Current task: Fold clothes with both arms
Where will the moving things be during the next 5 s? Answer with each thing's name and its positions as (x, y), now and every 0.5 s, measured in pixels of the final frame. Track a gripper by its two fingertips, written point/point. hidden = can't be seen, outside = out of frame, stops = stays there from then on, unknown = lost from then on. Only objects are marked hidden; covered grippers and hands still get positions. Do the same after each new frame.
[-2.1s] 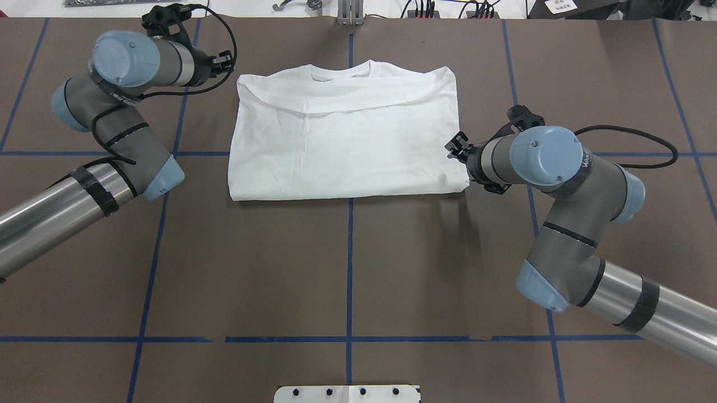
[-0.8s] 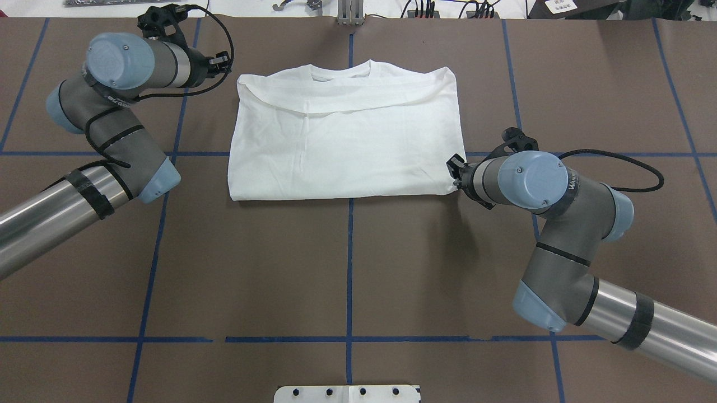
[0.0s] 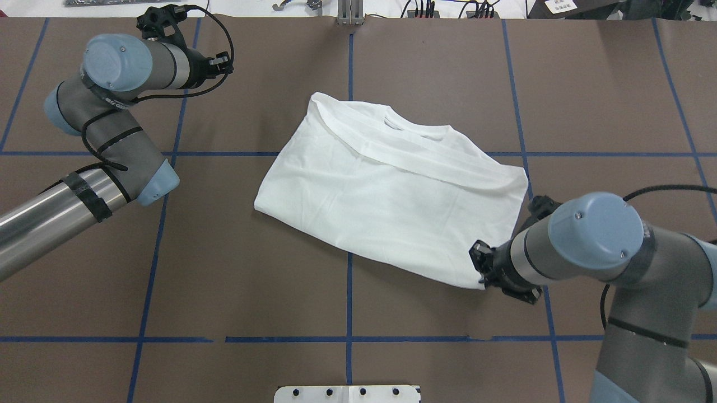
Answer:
white t-shirt: (394, 190) (432, 268) (432, 275) (432, 275) (432, 275) (429, 274) (425, 272) (405, 247) (377, 211) (362, 193) (362, 193)
robot's left gripper: (218, 76)/(234, 71) (243, 105)/(258, 99) (279, 174)/(295, 163) (294, 241)/(312, 225) (295, 261)/(314, 245) (293, 260)/(309, 247) (297, 243)/(297, 243) (282, 158)/(282, 158) (294, 87)/(295, 86) (287, 81)/(304, 69) (282, 87)/(300, 75)
robot's right gripper: (489, 307)/(490, 308) outside (470, 378)/(501, 399) (430, 269)/(472, 302) (424, 230)/(465, 263) (425, 226)/(464, 259) (425, 226)/(464, 259) (425, 225)/(464, 258) (426, 216)/(464, 249) (418, 222)/(457, 252) (411, 246)/(448, 274)

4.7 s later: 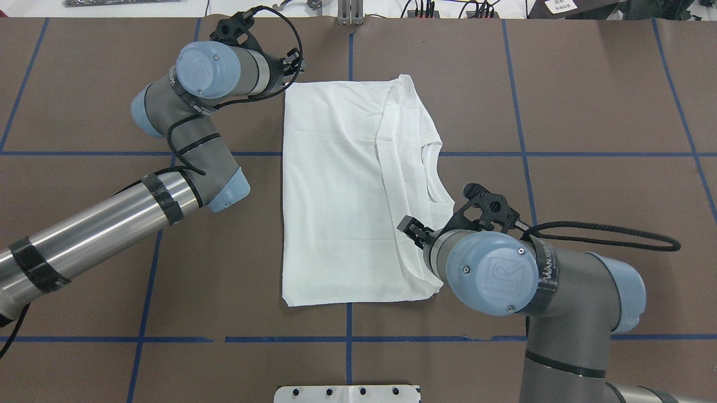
robot's left gripper: (285, 82)/(303, 70) (283, 89)/(300, 76) (282, 91)/(300, 79) stops
robot's right gripper: (414, 233)/(453, 261) (409, 248)/(445, 276) (409, 260)/(443, 286) (412, 264)/(443, 287) (417, 264)/(447, 287) (421, 270)/(451, 292) (414, 276)/(443, 298) (413, 269)/(442, 292) (408, 272)/(435, 293) (420, 278)/(430, 287) (424, 279)/(426, 281)

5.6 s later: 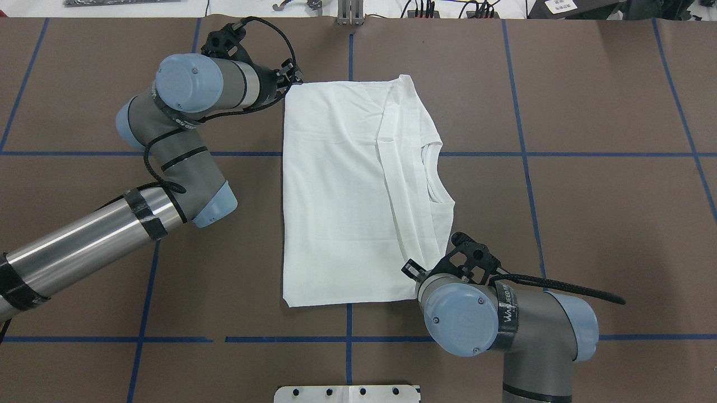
robot's left gripper: (285, 94)/(303, 81) (282, 98)/(301, 84) (282, 99)/(300, 86) (282, 99)/(300, 86) (282, 99)/(300, 86) (278, 101)/(296, 87) (279, 103)/(296, 90) (278, 104)/(296, 90) (271, 108)/(289, 94) (273, 112)/(290, 98) (292, 164)/(308, 148)
robot's right gripper: (427, 279)/(429, 280) (424, 269)/(436, 279) (423, 269)/(441, 284) (424, 273)/(440, 286) (423, 275)/(438, 287) (419, 275)/(435, 290) (417, 277)/(434, 293) (414, 277)/(431, 292) (421, 279)/(423, 281) (414, 268)/(416, 270) (423, 276)/(426, 278)

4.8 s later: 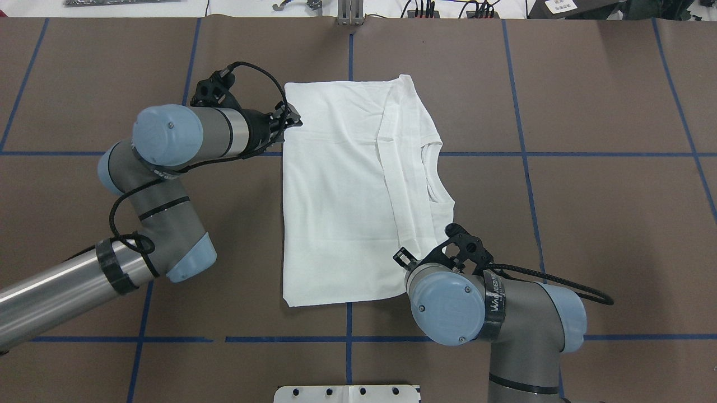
white t-shirt: (362, 193) (363, 194) (364, 196) (365, 198) (366, 199) (367, 208) (368, 222) (368, 206) (367, 186) (363, 174) (364, 168)
robot's left gripper: (284, 137)/(301, 122) (297, 221)/(314, 204) (291, 286)/(309, 269) (283, 304)/(304, 286) (290, 306)/(301, 297) (299, 311)/(300, 310) (296, 327)/(296, 326) (302, 233)/(303, 233) (296, 165)/(297, 165) (294, 127)/(297, 125) (259, 94)/(286, 78)
robot's right gripper: (418, 270)/(421, 273) (427, 282)/(430, 284) (427, 283)/(430, 285) (427, 284)/(430, 286) (427, 284)/(429, 286) (425, 297)/(428, 299) (443, 309)/(445, 312) (441, 251)/(444, 254) (425, 185)/(428, 187) (406, 143)/(408, 145) (421, 87)/(439, 98)

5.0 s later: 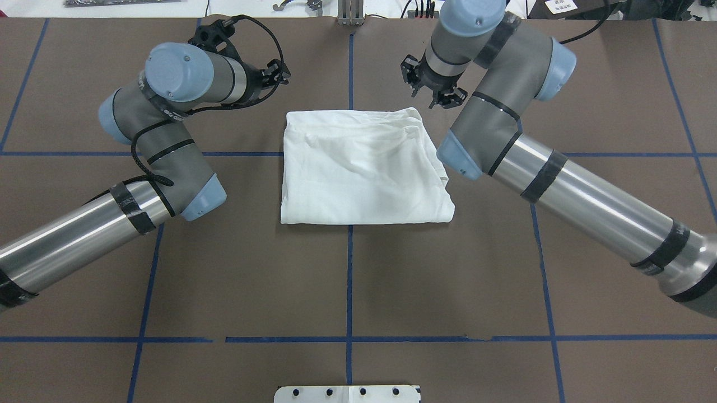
robot's left gripper: (261, 96)/(287, 80) (247, 89)/(281, 73) (177, 80)/(216, 81) (39, 68)/(81, 85) outside outside outside outside outside outside outside
robot's right gripper: (418, 93)/(433, 103) (474, 67)/(511, 83) (587, 80)/(628, 86) outside outside outside outside outside outside outside outside

